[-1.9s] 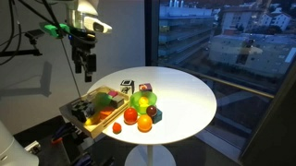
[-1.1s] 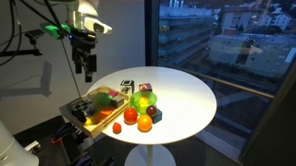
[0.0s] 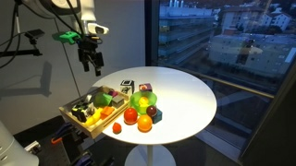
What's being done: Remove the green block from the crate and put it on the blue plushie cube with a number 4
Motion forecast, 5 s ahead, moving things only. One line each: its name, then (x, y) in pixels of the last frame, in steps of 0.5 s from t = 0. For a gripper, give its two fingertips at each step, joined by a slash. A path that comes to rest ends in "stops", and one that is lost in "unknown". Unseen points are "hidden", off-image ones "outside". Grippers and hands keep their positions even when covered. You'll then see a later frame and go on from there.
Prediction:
gripper: (98, 76)/(87, 72) (104, 81)/(94, 77) (106, 87)/(96, 83) (106, 87)/(96, 83) (106, 91)/(97, 86) (108, 96)/(98, 91) (110, 98)/(100, 94) (110, 99)/(102, 96) (108, 97)/(106, 96) (108, 96)/(107, 96) (108, 94)/(107, 94)

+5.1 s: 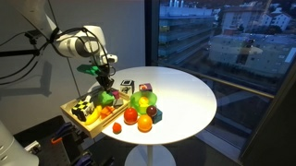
green block: (107, 98) (109, 93) (112, 85) (116, 77) (120, 74) (123, 75) (126, 77) (127, 79) stops
gripper: (108, 93)/(107, 93) (110, 89)/(109, 88) (114, 80)/(113, 80) (118, 72)/(117, 72) (122, 70)/(121, 70) (125, 71)/(125, 71) (128, 74)/(127, 73) (130, 75)/(128, 74) (132, 76)/(127, 72) (131, 76)/(125, 72) (128, 76)/(122, 72)

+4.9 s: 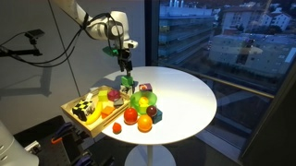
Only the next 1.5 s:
gripper: (129, 76)/(123, 72) (124, 77)/(118, 73) (118, 79)/(111, 76) (112, 78)/(104, 74)

